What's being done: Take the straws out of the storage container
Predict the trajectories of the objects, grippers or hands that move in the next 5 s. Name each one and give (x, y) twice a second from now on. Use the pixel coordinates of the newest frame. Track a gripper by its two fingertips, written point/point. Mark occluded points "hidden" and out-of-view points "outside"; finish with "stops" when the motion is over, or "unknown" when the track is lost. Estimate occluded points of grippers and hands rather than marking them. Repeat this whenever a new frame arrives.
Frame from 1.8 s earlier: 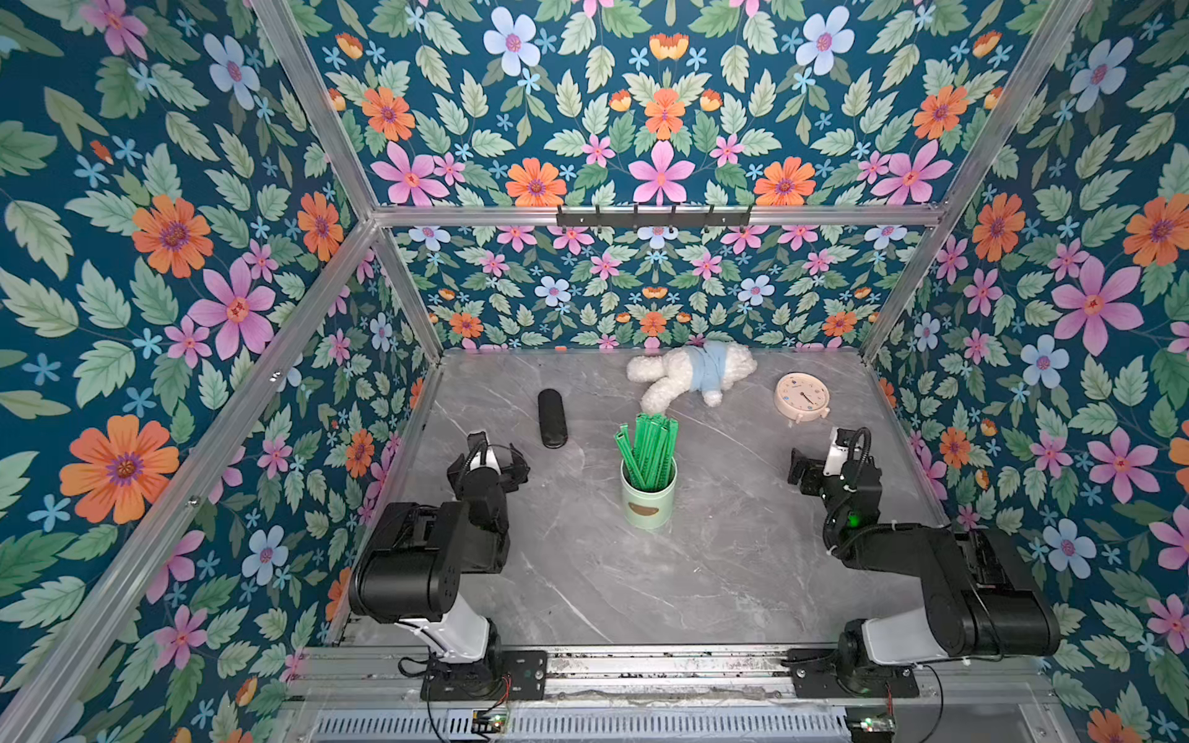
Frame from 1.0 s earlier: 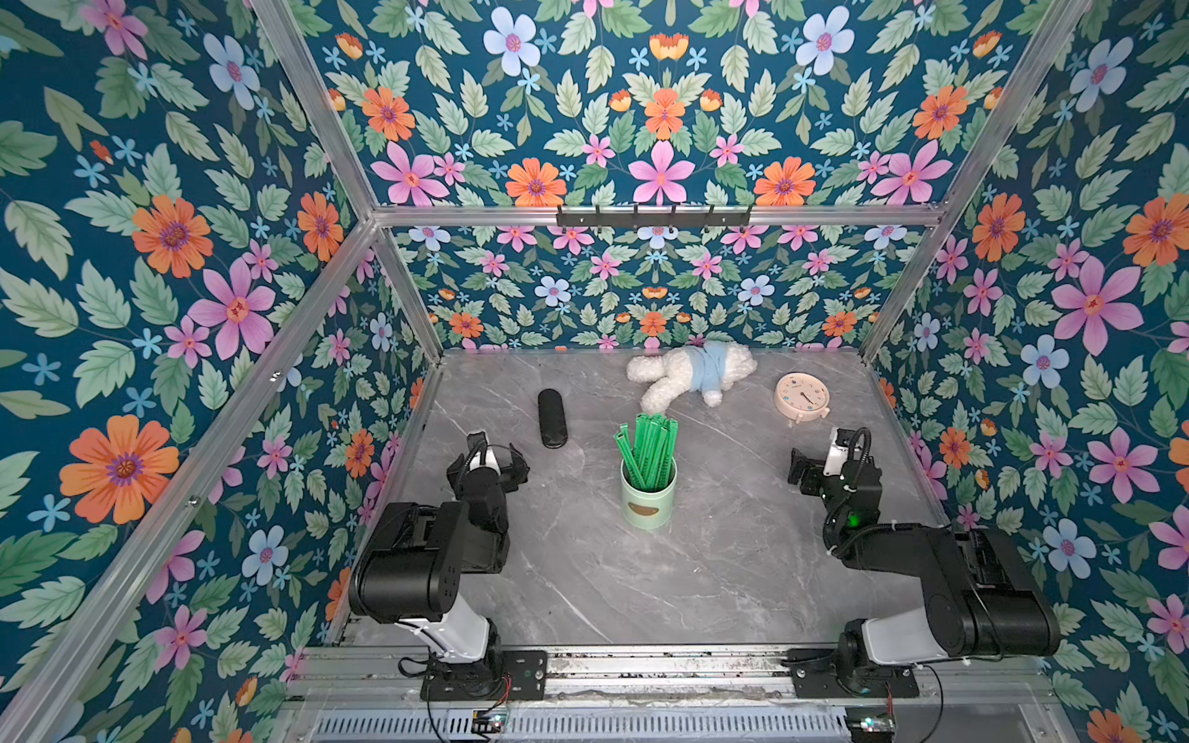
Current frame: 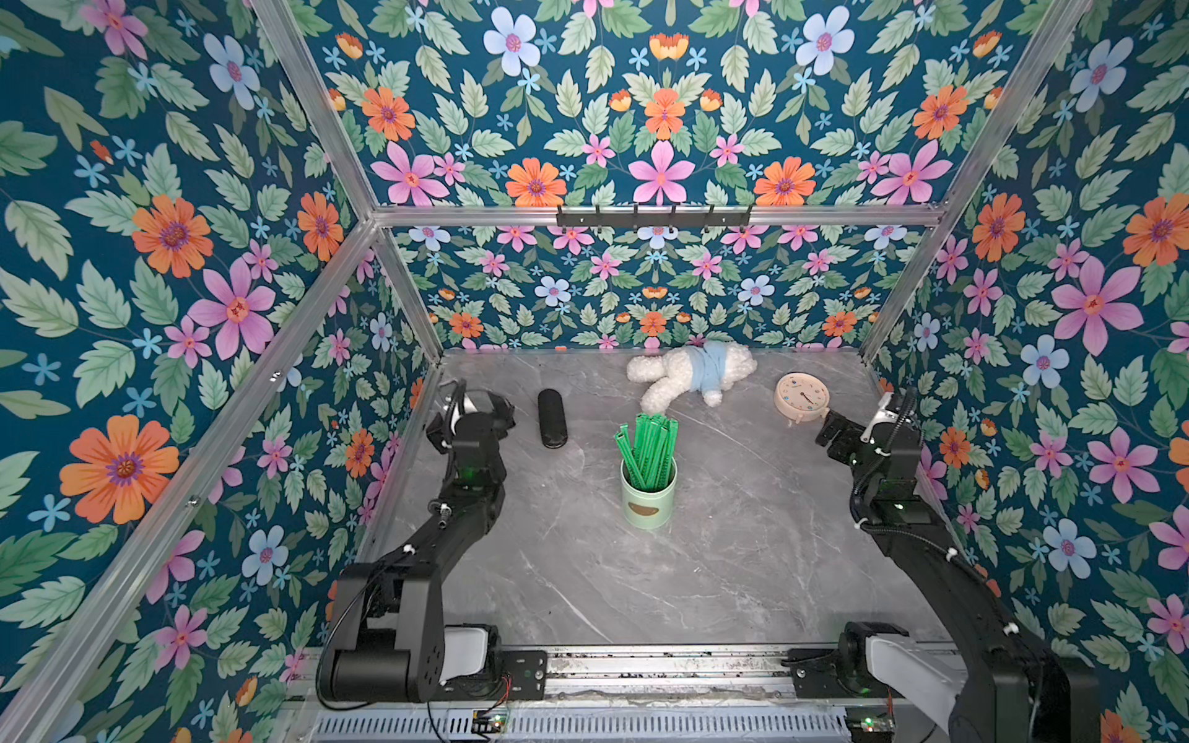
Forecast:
robot's left gripper: (437, 415)/(483, 394) (475, 406)/(517, 382) (506, 400)/(552, 385) stops
robot's right gripper: (832, 415)/(876, 435) (822, 433)/(866, 453) (749, 445)/(769, 442) (704, 459)/(714, 456) (682, 452)/(690, 450) (671, 451)/(678, 450) (666, 450)/(671, 449) (665, 450)/(670, 449) (668, 448)/(669, 448) (677, 445)/(678, 445) (685, 429)/(685, 429)

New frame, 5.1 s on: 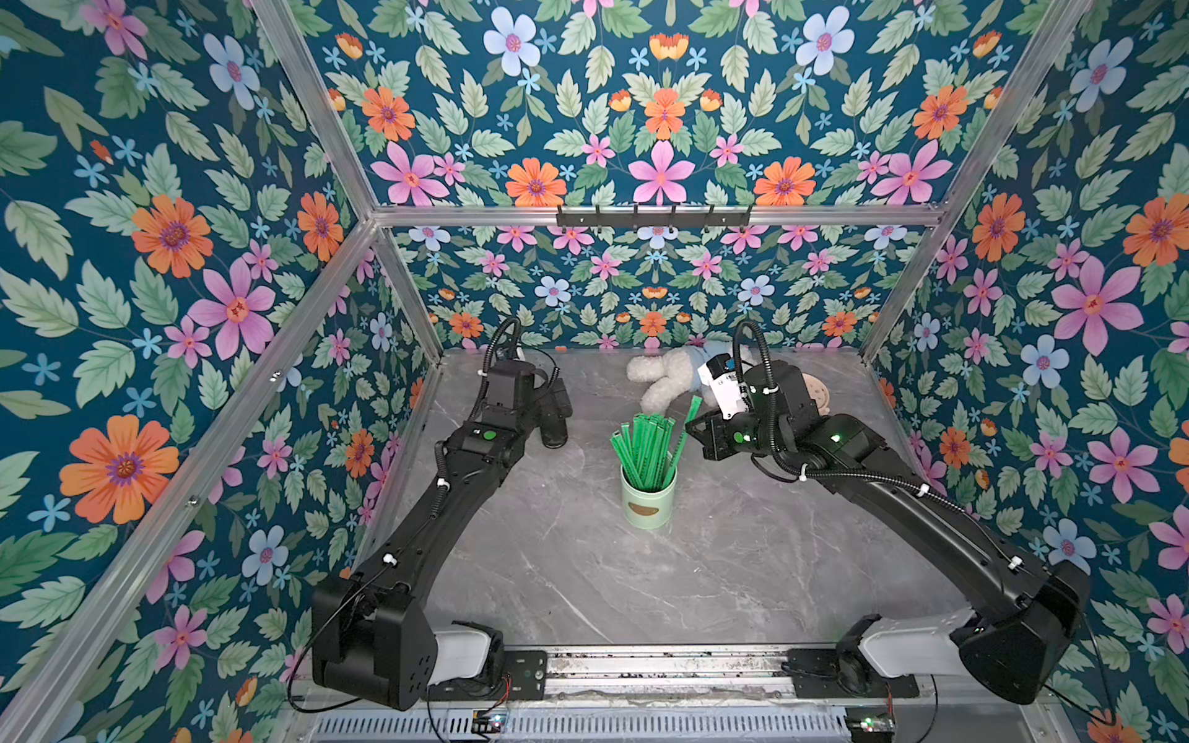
green straw: (678, 446) (697, 431) (707, 465) (718, 498) (722, 518) stops
robot's right gripper: (687, 427)/(687, 427) (707, 407)/(707, 407) (740, 418)/(740, 418) (726, 469)/(726, 469) (719, 479)/(719, 479) (713, 480)/(713, 480) (713, 481)/(713, 481) (711, 480)/(715, 480) (719, 463)/(724, 463) (685, 451)/(697, 445) (643, 452)/(650, 448)

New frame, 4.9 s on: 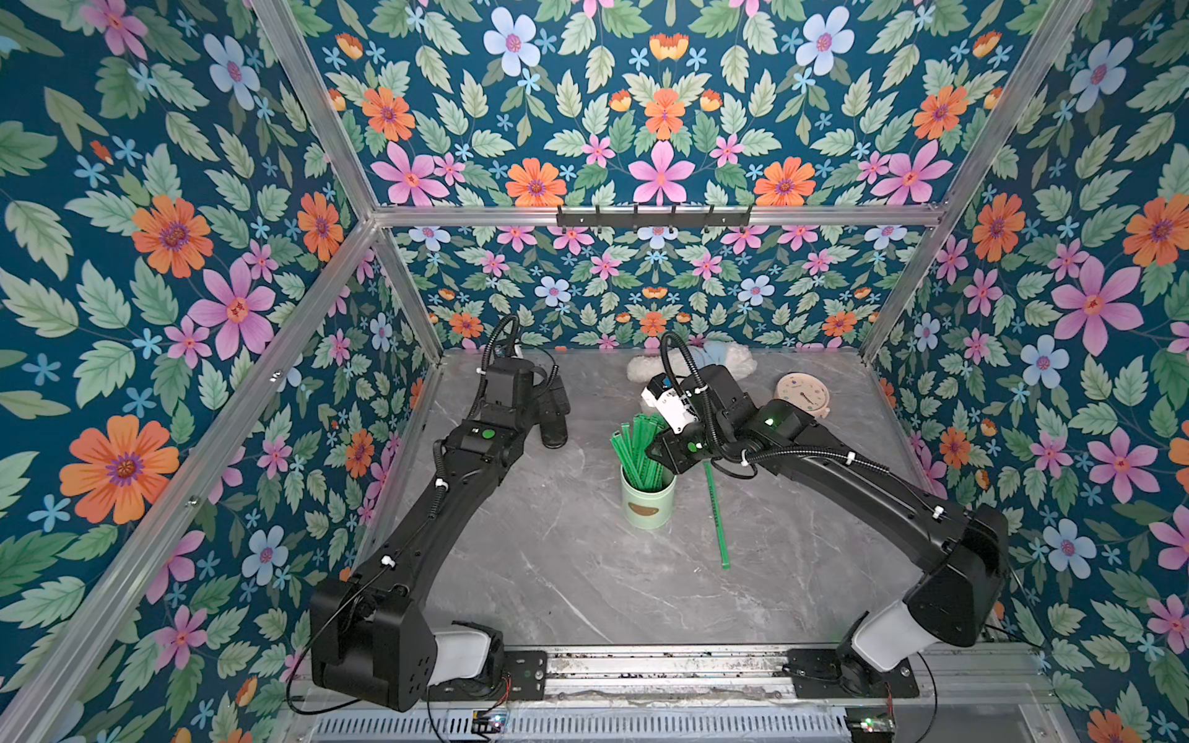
green straw: (643, 466) (643, 466) (643, 466) (637, 468) (636, 467) (635, 465) (636, 457) (654, 434) (711, 429) (734, 469) (739, 505)
robot's right gripper: (647, 452)/(655, 447) (630, 458)/(636, 454) (625, 462)/(631, 458) (627, 460)/(627, 460) (631, 457)/(631, 457) (638, 452)/(638, 452) (644, 438)/(644, 438) (659, 410)/(659, 410) (718, 407)/(718, 407) (739, 438)/(739, 438) (735, 473)/(735, 473)

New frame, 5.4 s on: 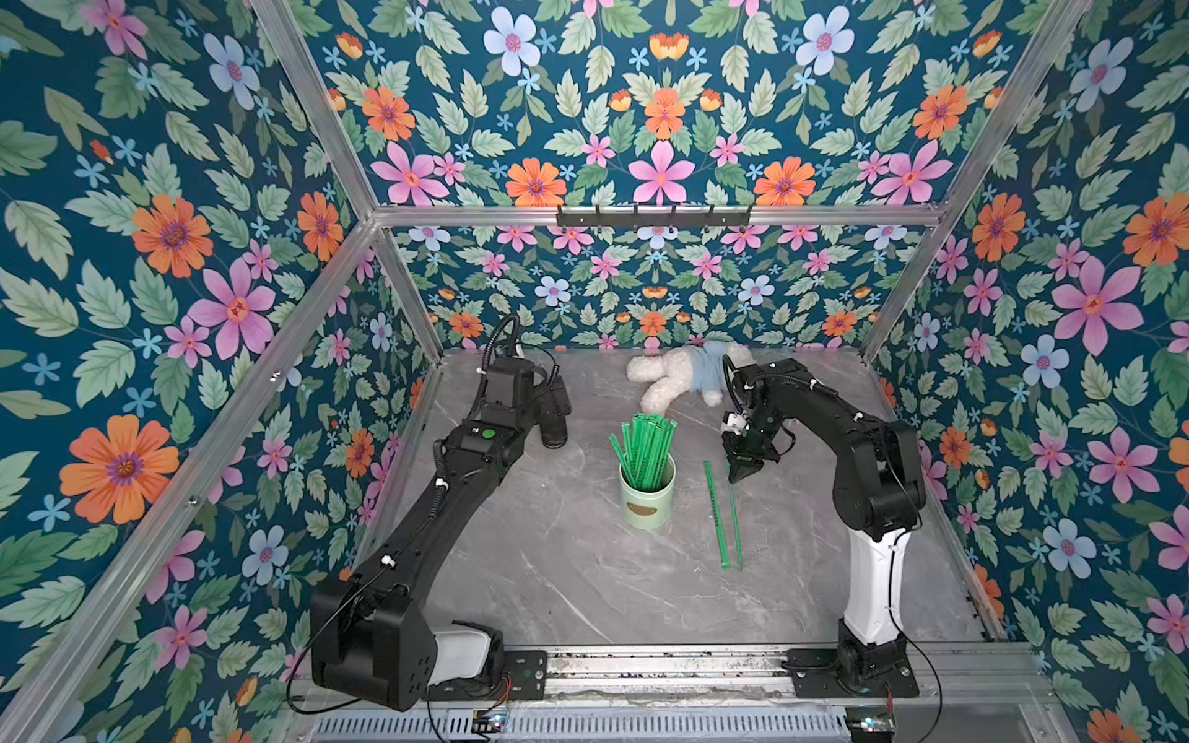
robot's right gripper: (732, 482)/(732, 482) (732, 486)/(732, 486) (729, 484)/(729, 484) (729, 483)/(730, 484) (731, 474)/(734, 475) (697, 454)/(708, 450) (639, 455)/(651, 448) (620, 460)/(632, 453) (615, 461)/(624, 456) stops

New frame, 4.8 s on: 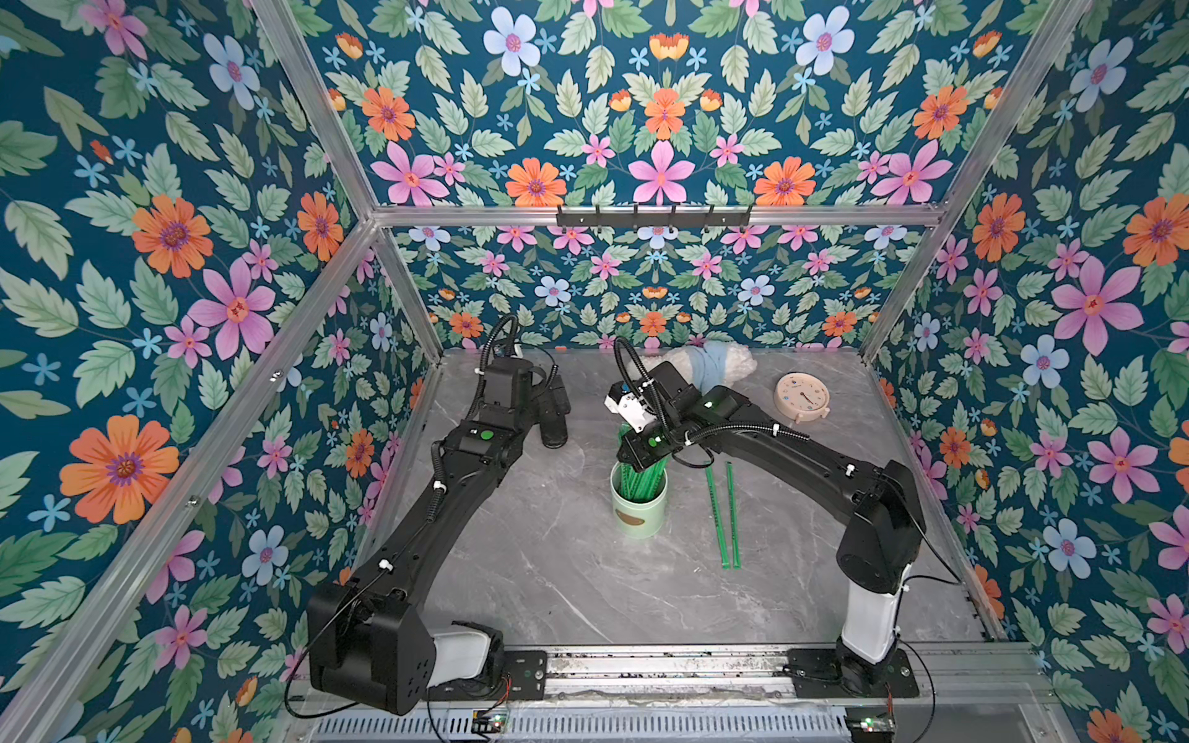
green straw: (626, 472) (624, 464) (624, 448) (623, 443) stops
robot's left gripper: (512, 395)/(559, 383) (512, 395)/(559, 383) (512, 395)/(559, 383) (512, 395)/(559, 383) (512, 395)/(559, 383) (512, 395)/(559, 383) (513, 396)/(560, 384) (529, 401)/(574, 389) (558, 415)/(595, 405) (570, 447)/(598, 439) (591, 446)/(611, 441)
robot's right gripper: (620, 457)/(621, 456) (622, 451)/(623, 450) (630, 436)/(631, 436) (633, 437)/(633, 437) (628, 452)/(628, 452) (623, 463)/(623, 463) stops

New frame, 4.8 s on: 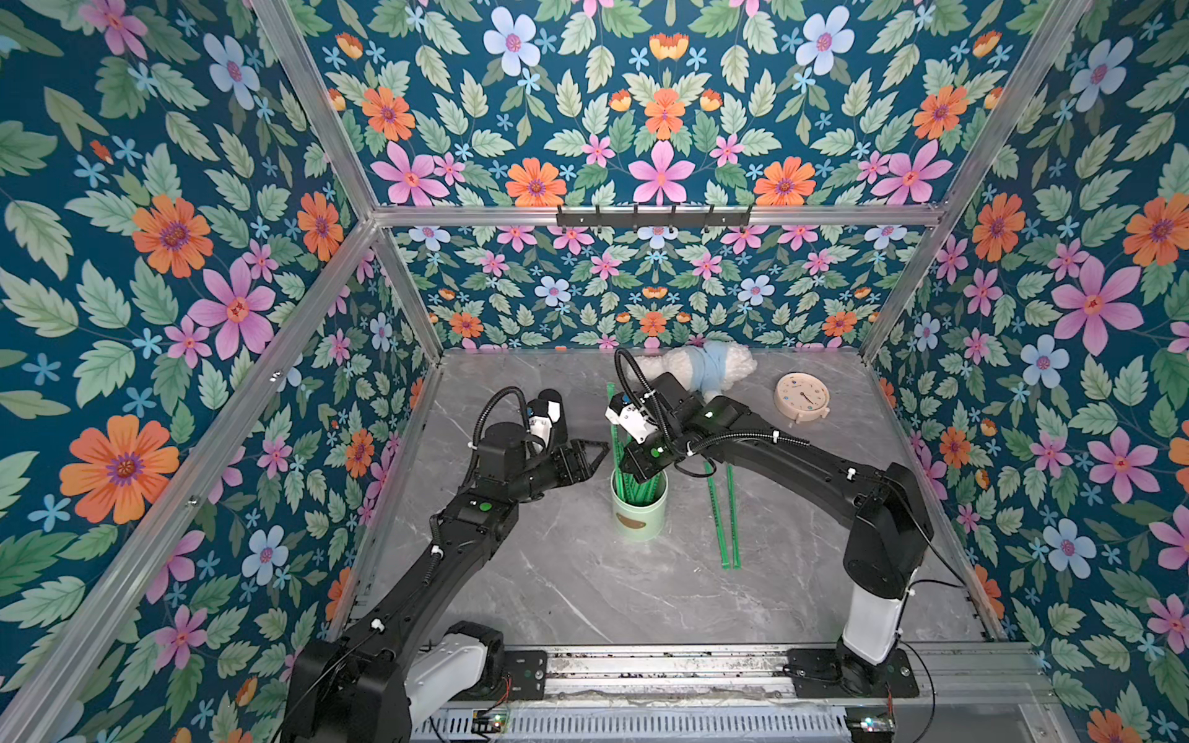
robot's left gripper: (586, 451)/(608, 445) (593, 441)/(613, 436) (597, 435)/(615, 430) (603, 430)/(617, 427) (608, 430)/(617, 428) (611, 429)/(615, 428) (606, 427)/(610, 426) (605, 432)/(617, 430) (616, 426)/(623, 425) (615, 422)/(618, 421) (607, 427)/(609, 427)

